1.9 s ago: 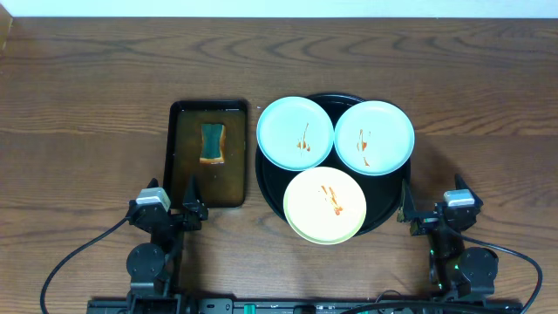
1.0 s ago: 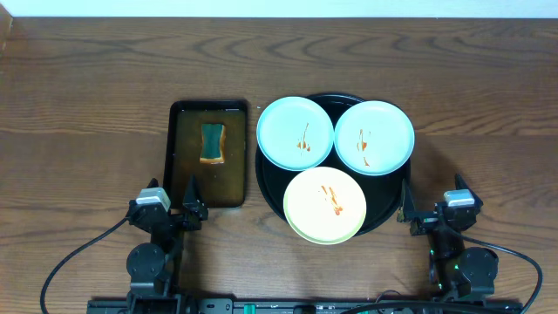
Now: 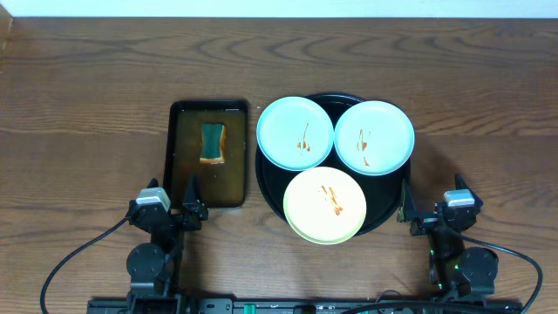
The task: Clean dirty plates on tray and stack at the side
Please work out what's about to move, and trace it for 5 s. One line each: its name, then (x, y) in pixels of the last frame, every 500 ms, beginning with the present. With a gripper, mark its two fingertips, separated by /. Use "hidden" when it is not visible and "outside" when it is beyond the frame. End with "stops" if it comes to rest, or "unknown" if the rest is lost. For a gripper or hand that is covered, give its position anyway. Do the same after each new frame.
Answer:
green and orange sponge: (213, 143) (213, 143) (213, 143) (213, 143) (213, 143) (213, 143) (213, 143) (213, 143) (212, 140) (210, 135) (199, 97)
robot's left gripper: (157, 182)/(191, 177) (157, 182)/(191, 177) (157, 183)/(192, 177) (158, 171)/(193, 163) (164, 160)/(200, 152) (176, 130)/(209, 122) (202, 145)/(225, 142) (211, 144)/(213, 144) (208, 143)/(210, 143) (204, 138)/(206, 137) (194, 97)/(196, 97)
robot's right gripper: (404, 181)/(453, 176) (404, 181)/(453, 176) (406, 181)/(453, 179) (390, 183)/(432, 182) (379, 185)/(411, 187) (364, 194)/(395, 196) (364, 193)/(394, 196) (363, 194)/(394, 196) (362, 197)/(379, 199) (358, 201)/(365, 201) (362, 199)/(362, 199)

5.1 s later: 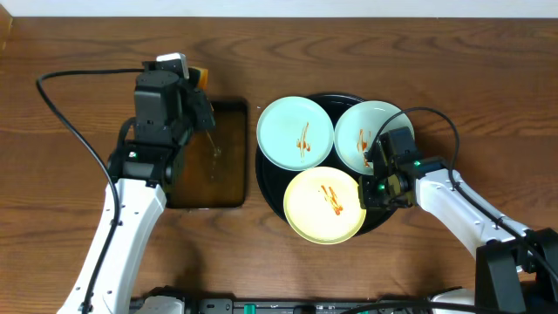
green and orange sponge: (196, 88) (195, 85) (197, 100) (199, 116) (233, 140) (289, 169) (344, 198) (343, 200) (308, 178) (265, 169) (222, 160)
yellow plate: (324, 205) (324, 205) (324, 204) (324, 204) (324, 203) (324, 203) (324, 202) (323, 200) (316, 192) stops
light blue plate: (295, 133) (295, 133) (295, 133) (295, 132) (295, 131) (295, 131) (295, 131) (296, 129) (298, 117) stops
robot's left gripper: (192, 94)/(194, 93) (191, 90)/(193, 89) (191, 91)/(193, 90) (192, 108)/(194, 107) (210, 140)/(212, 139) (304, 164)/(306, 164) (346, 200)/(348, 199) (338, 202)/(340, 201) (303, 180)/(305, 180) (249, 158)/(251, 157) (206, 156)/(208, 155)
robot's right gripper: (361, 200)/(363, 200) (351, 198)/(370, 200) (355, 199)/(363, 200) (361, 200)/(361, 200) (364, 202)/(364, 202) (361, 203)/(361, 203) (361, 203)/(361, 203) (360, 204)/(360, 204) (360, 204)/(360, 204) (356, 203)/(367, 204) (353, 211)/(363, 212)

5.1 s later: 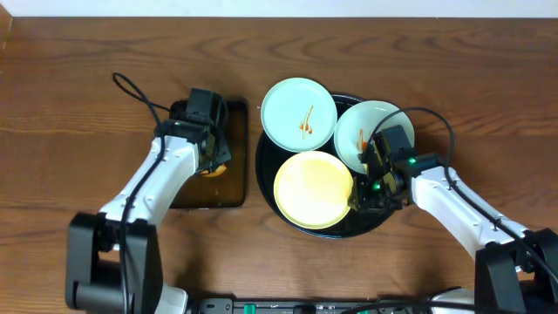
yellow plate: (314, 189) (314, 189) (314, 189) (314, 190) (314, 190) (314, 191) (328, 181) (342, 169) (349, 159) (356, 150) (438, 143)
robot's left gripper: (207, 158)/(209, 158) (208, 158)/(210, 157) (193, 160)/(219, 153) (196, 152)/(217, 146) (195, 149)/(217, 143) (194, 165)/(224, 157) stops
robot's right gripper: (349, 203)/(360, 204) (346, 195)/(356, 195) (347, 200)/(354, 201) (348, 200)/(353, 201) (347, 200)/(355, 201) (351, 199)/(351, 199) (359, 178)/(359, 178) (381, 155)/(381, 155) (374, 146)/(374, 146) (382, 143)/(382, 143) (511, 147)/(511, 147)

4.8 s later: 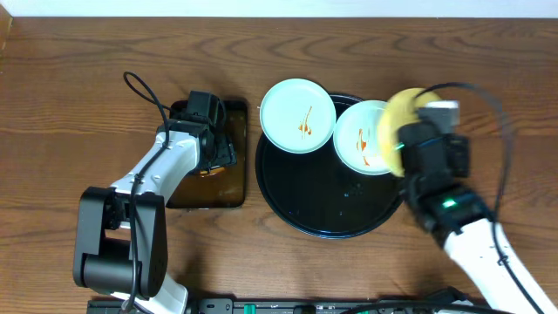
green and orange sponge: (212, 157) (212, 157) (212, 157) (212, 157) (212, 157) (213, 156) (214, 155) (212, 144) (208, 126) (205, 109) (219, 124)
yellow plate: (412, 133) (475, 156) (471, 158) stops
light blue plate: (373, 137) (373, 137) (373, 137) (376, 141) (365, 165) (361, 172) stops
robot's left gripper: (195, 165)/(225, 157) (195, 165)/(225, 157) (195, 163)/(225, 155) (195, 163)/(225, 155) (195, 163)/(225, 155) (196, 156)/(226, 148) (207, 160)/(218, 157) (207, 135)/(209, 135) (204, 114)/(206, 114) (201, 106)/(203, 106) (217, 139)/(218, 138)
robot's right gripper: (451, 131)/(451, 131) (515, 158)/(522, 163) (419, 143)/(436, 149) (405, 152)/(409, 154) (402, 171)/(402, 171) (394, 179)/(394, 179) stops

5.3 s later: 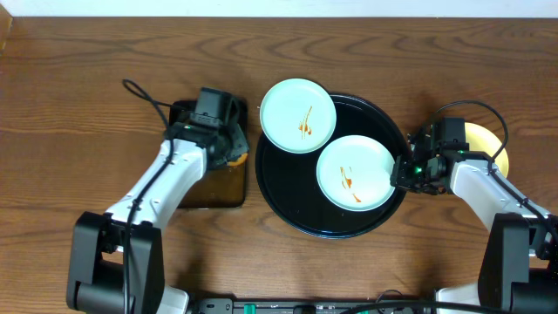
green and orange sponge: (235, 147) (307, 147) (358, 176) (335, 168) (341, 169) (347, 170) (323, 164) (292, 144) (238, 136) stops
robot's left gripper: (232, 149)/(234, 148) (307, 145)/(309, 145) (366, 181)/(367, 181) (334, 172)/(336, 172) (342, 161)/(344, 162) (343, 173)/(345, 173) (319, 162)/(321, 162) (284, 146)/(286, 146) (235, 135)/(237, 134) stops
robot's right gripper: (392, 178)/(392, 178) (390, 178)/(390, 178) (388, 179)/(388, 179) (389, 179)/(389, 179) (388, 180)/(388, 180) (388, 180)/(388, 180) (388, 180)/(388, 180) (382, 177)/(394, 180) (384, 176)/(387, 177) (388, 161)/(388, 161) (398, 154)/(402, 154)

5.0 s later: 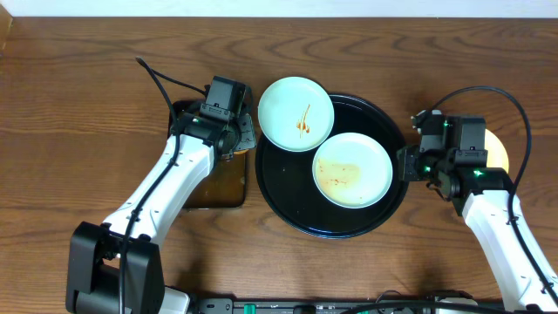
light blue plate: (352, 170) (348, 174) (344, 177) (360, 164) (370, 162) (360, 176) (356, 174) (356, 174) (359, 178) (365, 175) (369, 164)
robot's right gripper: (398, 154)/(402, 154) (382, 170)/(394, 171) (379, 172)/(379, 172) (388, 159)/(388, 159) (408, 156)/(408, 156) (406, 159)/(406, 159) (392, 165)/(392, 165) (394, 166)/(394, 166) (416, 170)/(416, 170) (409, 172)/(409, 172) (412, 159)/(412, 159)

